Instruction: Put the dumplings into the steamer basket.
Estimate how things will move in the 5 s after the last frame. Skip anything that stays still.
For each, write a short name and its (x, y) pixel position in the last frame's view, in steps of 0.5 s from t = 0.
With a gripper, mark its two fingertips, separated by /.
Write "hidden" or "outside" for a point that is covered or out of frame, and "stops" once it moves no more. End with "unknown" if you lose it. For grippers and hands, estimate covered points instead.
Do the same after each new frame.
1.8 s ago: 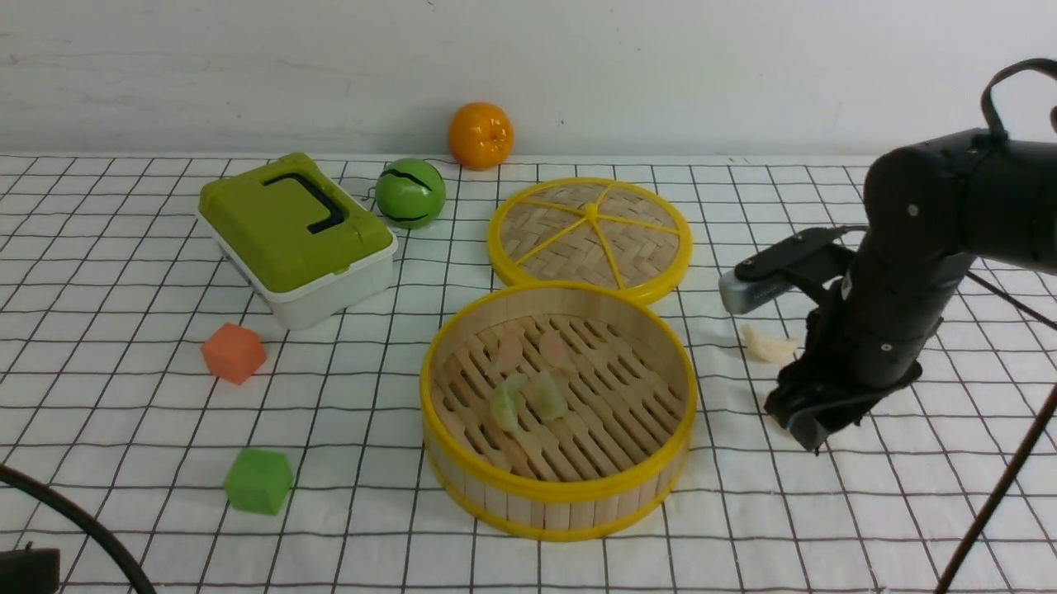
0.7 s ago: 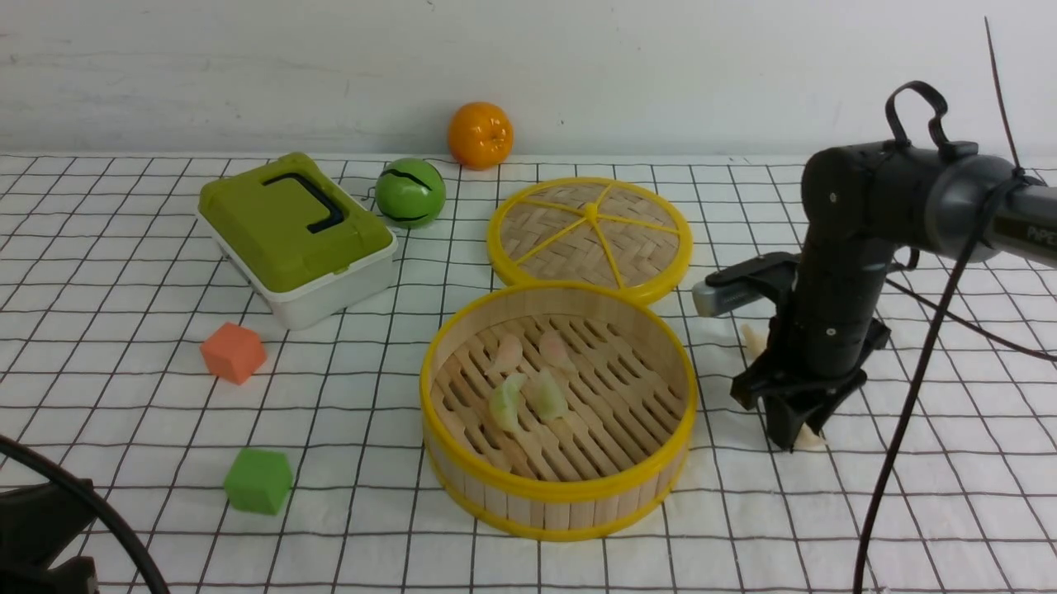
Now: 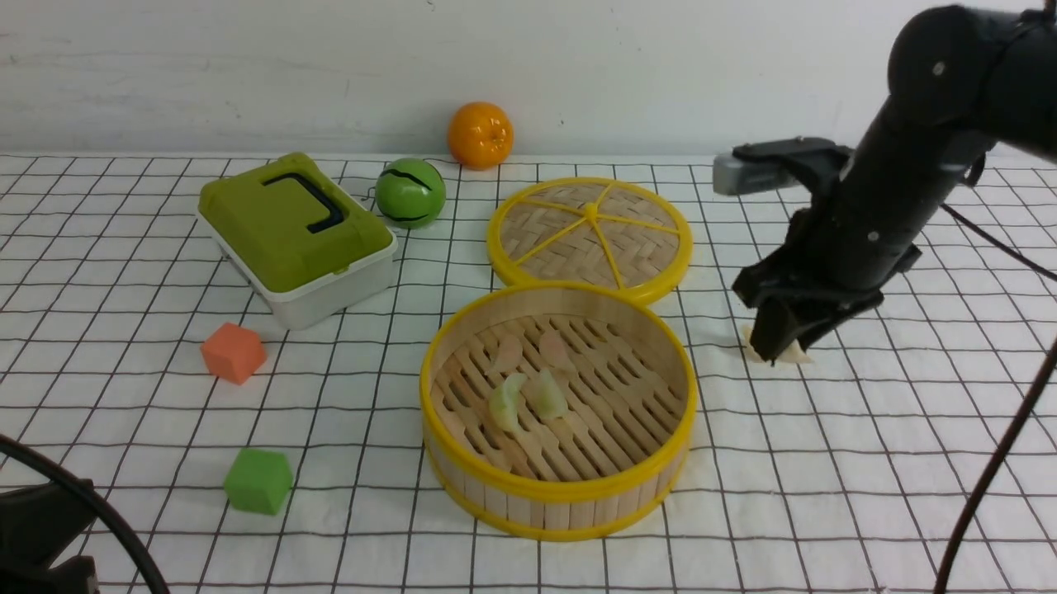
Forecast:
white dumpling: (788, 346) (752, 330) (684, 319) (623, 379) (615, 389) (608, 382) (601, 376) stops
white dumpling: (770, 346) (770, 346) (770, 346) (770, 346) (770, 346) (770, 346) (770, 346) (770, 347) (773, 347) (776, 349) (790, 355)
robot's right gripper: (762, 356)/(789, 348) (733, 335)/(759, 329) (643, 308)/(670, 300) (587, 384)/(613, 375) (585, 394)/(610, 383) (583, 391)/(612, 380) (568, 377)/(613, 363) (647, 253)/(694, 232) (750, 335)/(792, 330) (752, 338)/(779, 325) (763, 359)/(787, 346)

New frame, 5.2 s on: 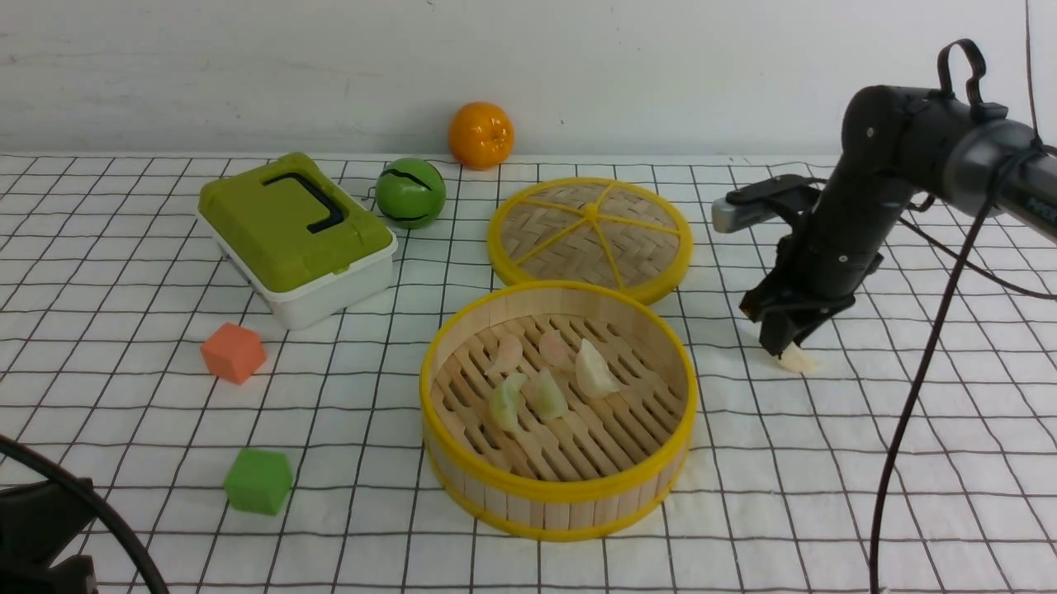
white dumpling: (796, 358) (729, 313) (661, 327) (639, 362) (629, 368) stops
robot's right gripper: (768, 354)/(784, 347) (732, 292)/(748, 291) (606, 331)/(624, 327) (616, 358)/(638, 355) (602, 299)/(658, 287) outside outside (1029, 428)/(1031, 427) (1003, 505)/(1006, 503) outside outside

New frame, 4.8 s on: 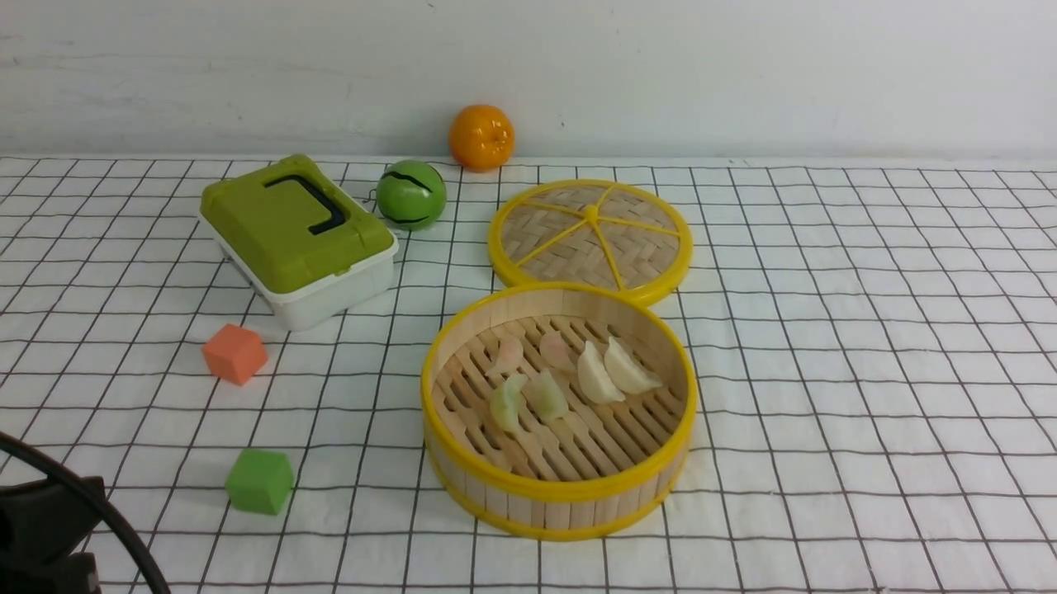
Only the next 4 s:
robot's left gripper: (68, 494)/(96, 494) (66, 497)/(97, 497) (66, 499)/(99, 499) outside outside outside stops

